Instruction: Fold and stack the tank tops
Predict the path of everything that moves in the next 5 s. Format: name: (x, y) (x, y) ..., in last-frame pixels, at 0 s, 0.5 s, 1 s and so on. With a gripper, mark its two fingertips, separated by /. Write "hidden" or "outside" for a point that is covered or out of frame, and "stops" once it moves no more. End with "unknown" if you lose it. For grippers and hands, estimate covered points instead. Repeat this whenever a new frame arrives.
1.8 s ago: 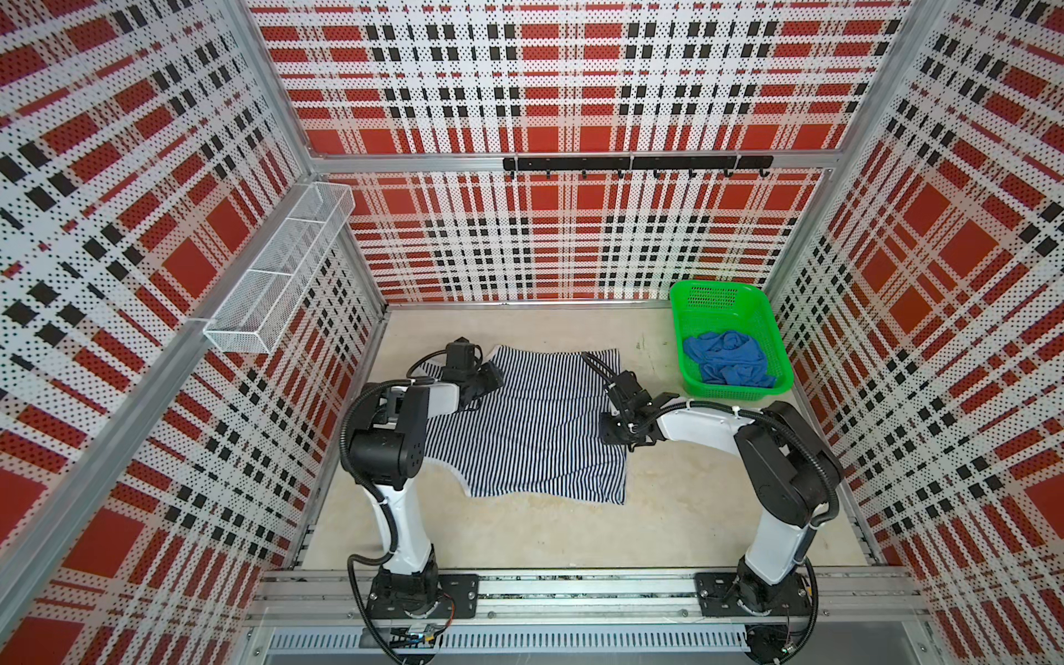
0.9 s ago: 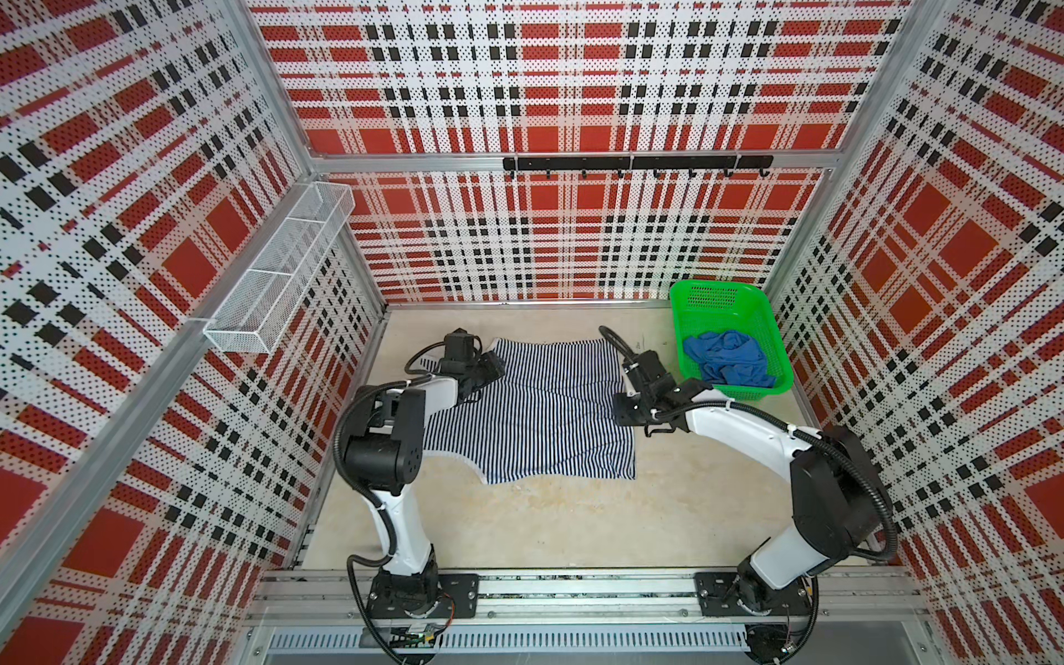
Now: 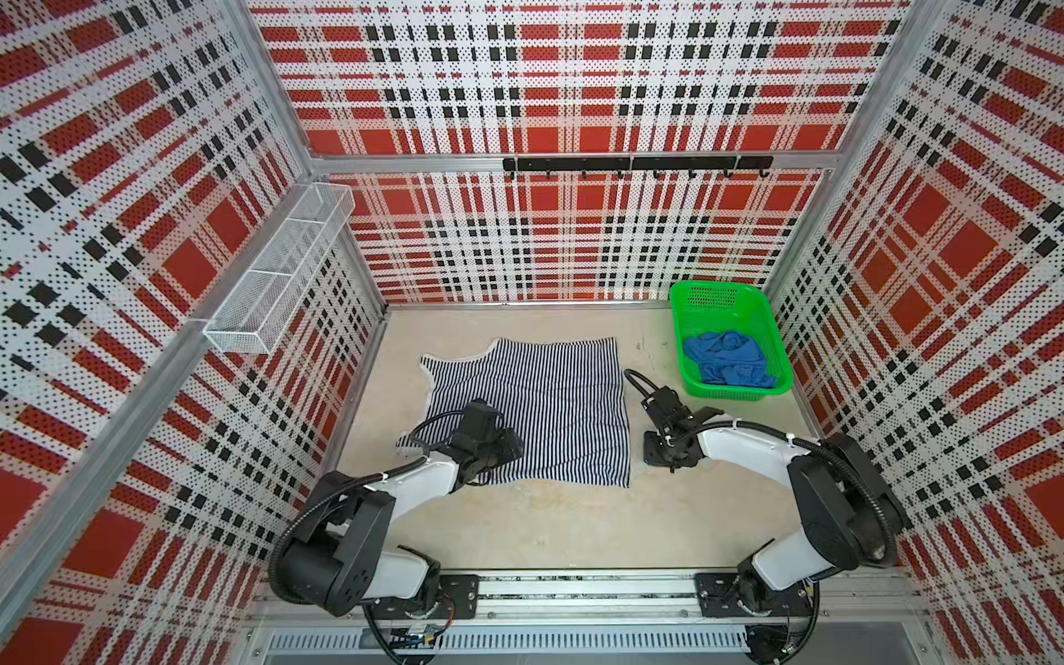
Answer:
robot's left gripper: (501, 451)/(521, 442) (473, 475)/(495, 463) (469, 490)/(488, 474) (472, 484)/(483, 473) (479, 475)/(480, 474) (479, 466)/(480, 465) (479, 432)/(479, 431) (481, 407)/(482, 407) (483, 396)/(496, 393) (420, 413)/(444, 401) (412, 442)/(429, 423)
robot's right gripper: (653, 457)/(659, 458) (635, 474)/(654, 477) (617, 482)/(637, 487) (618, 483)/(630, 487) (634, 486)/(635, 487) (633, 473)/(634, 473) (636, 441)/(636, 441) (630, 417)/(630, 417) (628, 404)/(634, 405) (612, 406)/(623, 407) (609, 411)/(617, 413)

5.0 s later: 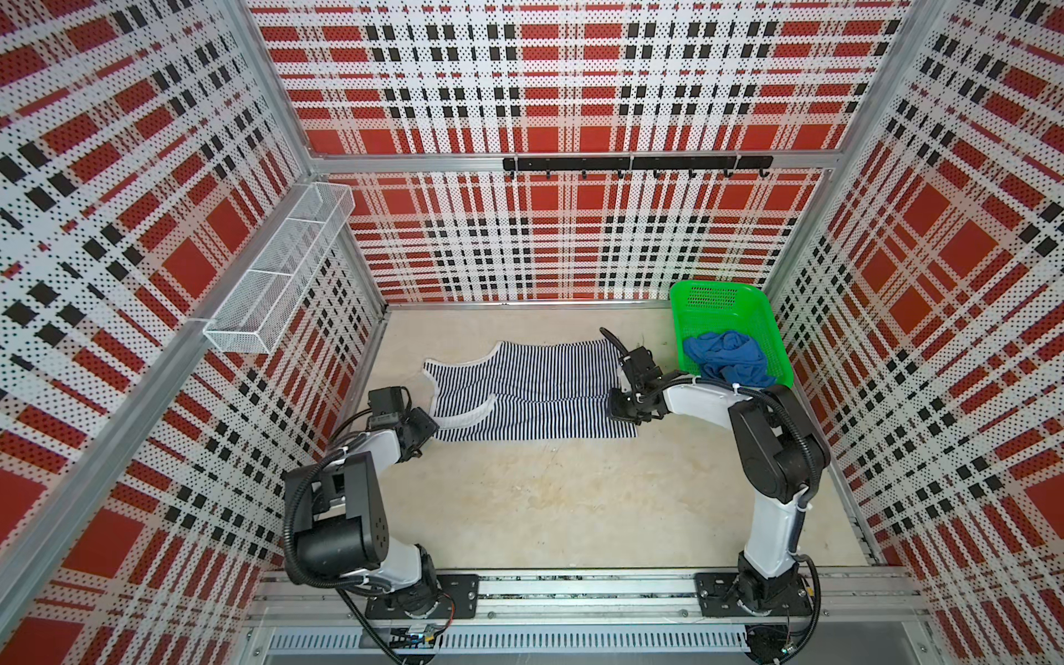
striped tank top: (535, 394) (535, 394) (535, 394) (536, 392) (537, 391) (542, 420) (542, 434) (542, 434) (542, 434) (542, 433) (542, 423)
robot's left gripper: (414, 441)/(431, 423) (389, 393)/(411, 374) (504, 392)/(520, 384) (491, 384)/(507, 376) (537, 398)/(553, 392) (544, 441)/(560, 435) (502, 357)/(523, 352) (489, 373)/(511, 370) (497, 377)/(513, 374) (505, 376)/(507, 376) (510, 355)/(512, 355)
robot's right gripper: (609, 412)/(617, 414) (619, 389)/(629, 391) (620, 394)/(625, 395) (625, 373)/(631, 374) (606, 398)/(609, 398) (625, 439)/(630, 440) (629, 377)/(639, 377) (622, 365)/(635, 365) (616, 365)/(629, 364) (619, 365)/(623, 364) (626, 358)/(627, 358)

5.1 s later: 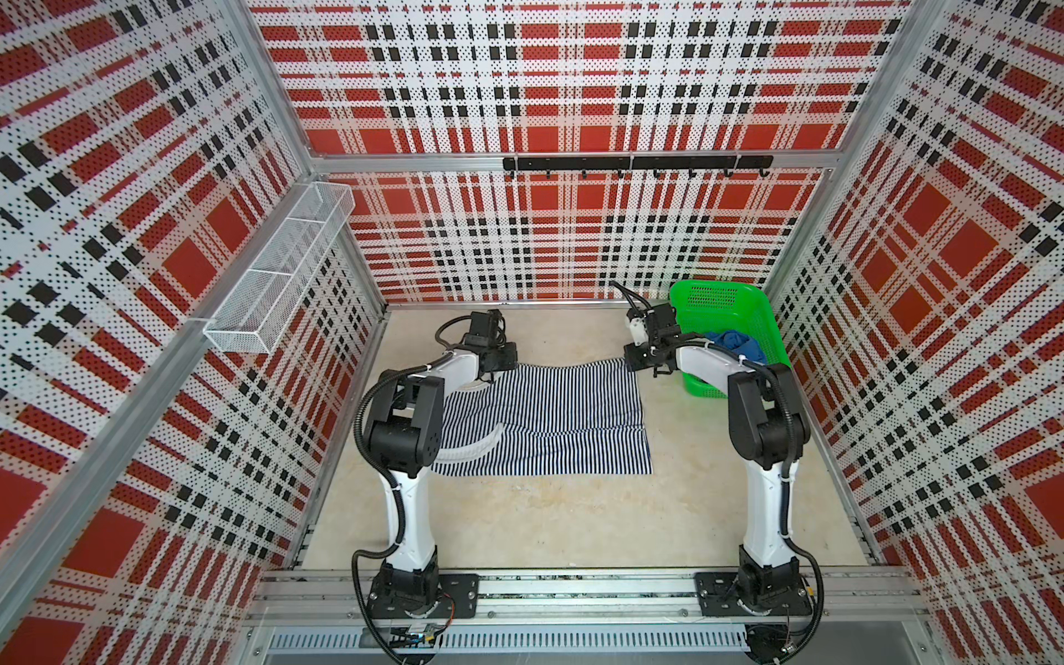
striped tank top: (542, 421) (544, 427) (544, 441) stops
robot's left gripper: (511, 357)/(513, 357) (511, 380)/(512, 380) (496, 432)/(498, 432) (468, 433)/(488, 425) (503, 414)/(520, 408) (467, 419)/(483, 409) (445, 402)/(462, 393) (461, 393)/(477, 390) (464, 396)/(467, 396) (432, 404)/(433, 404) (393, 426)/(413, 408)
robot's right gripper: (628, 357)/(629, 357) (641, 378)/(642, 377) (641, 428)/(642, 428) (645, 423)/(659, 417) (630, 418)/(641, 419) (649, 440)/(659, 443) (626, 419)/(636, 421) (610, 430)/(619, 431) (608, 429)/(617, 430) (608, 423)/(616, 425) (613, 425)/(625, 429)

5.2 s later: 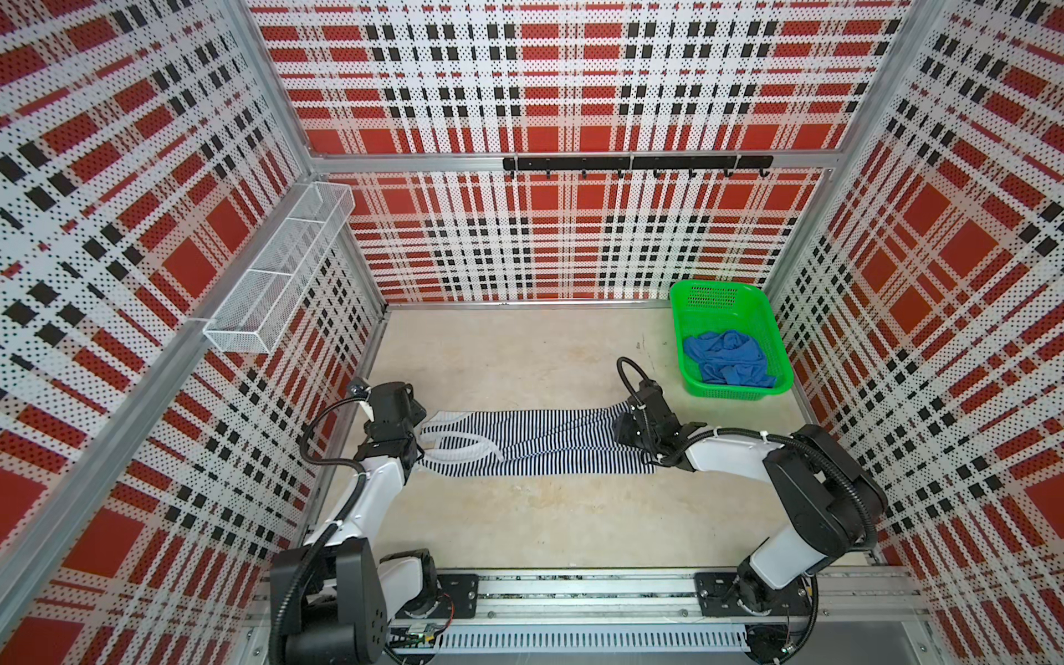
striped tank top: (540, 441) (543, 441) (544, 438) (551, 434) (554, 429) (553, 424) (552, 420) stops
robot's left gripper: (386, 416)/(406, 398) (445, 425)/(462, 413) (439, 425)/(453, 414) (469, 383)/(484, 373) (472, 385)/(492, 376) (505, 348)/(523, 342) (535, 342)/(556, 339) (539, 353)/(559, 350) (531, 345)/(562, 343) (505, 461)/(529, 454) (520, 496)/(535, 489)
robot's right gripper: (614, 425)/(627, 428) (623, 409)/(624, 409) (640, 413)/(642, 413) (630, 415)/(654, 416) (618, 423)/(622, 422) (597, 453)/(606, 452) (583, 434)/(596, 434) (577, 455)/(586, 456) (592, 449)/(607, 451) (595, 474)/(610, 474) (584, 487)/(597, 487)

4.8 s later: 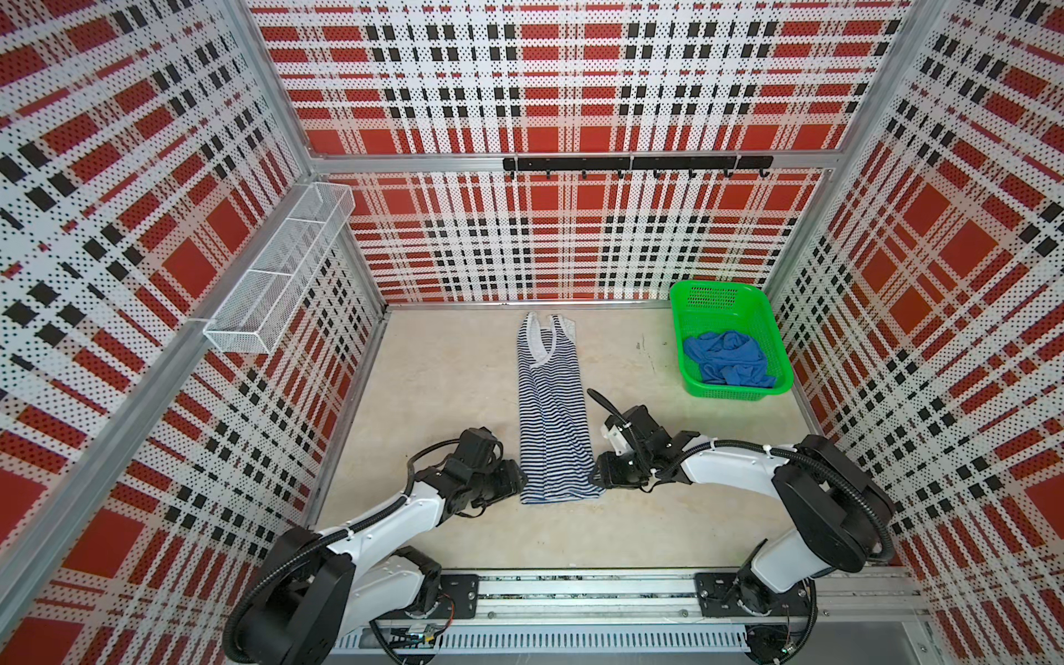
striped tank top: (555, 416) (555, 416) (557, 405) (556, 388) (555, 368) (554, 359) (554, 364) (556, 387) (558, 410) (559, 424) (559, 424)
robot's left gripper: (508, 489)/(528, 480) (526, 497)/(530, 495) (535, 463)/(535, 462) (524, 416)/(525, 416) (529, 374)/(530, 373) (514, 349)/(529, 343) (549, 369)/(565, 365) (553, 402)/(568, 398) (537, 435)/(556, 431) (510, 418)/(528, 412) (524, 425)/(534, 422)
robot's right gripper: (589, 482)/(603, 482) (587, 490)/(595, 491) (598, 483)/(598, 483) (590, 411)/(590, 411) (586, 374)/(587, 373) (573, 351)/(594, 346) (580, 376)/(589, 374) (577, 414)/(582, 414) (581, 446)/(598, 446) (599, 419)/(613, 421) (587, 420)/(598, 422)

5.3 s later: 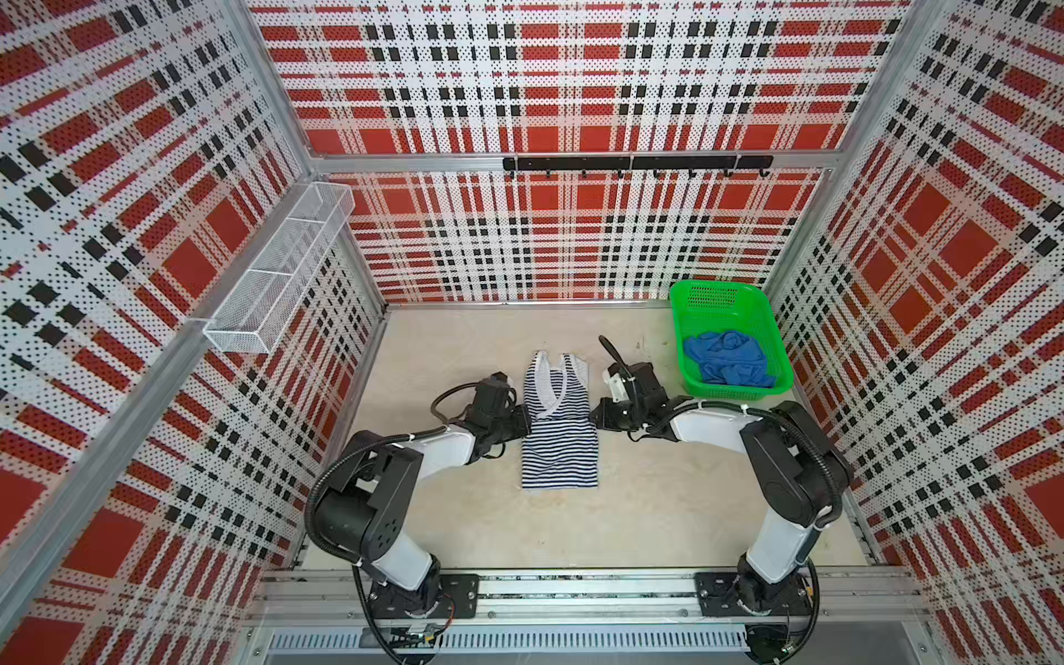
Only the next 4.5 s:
robot's left gripper: (531, 421)/(531, 421) (525, 419)/(535, 416) (533, 422)/(534, 422) (527, 402)/(528, 402) (517, 399)/(524, 396) (500, 416)/(521, 409) (509, 472)/(528, 459) (521, 472)/(532, 462) (529, 468)/(530, 467) (529, 471)/(530, 470)
robot's right gripper: (589, 418)/(589, 418) (585, 413)/(602, 415) (591, 420)/(592, 421) (587, 404)/(587, 404) (584, 402)/(593, 402) (602, 402)/(616, 403) (588, 468)/(602, 472) (578, 462)/(589, 467) (583, 467)/(585, 468) (587, 465)/(588, 465)

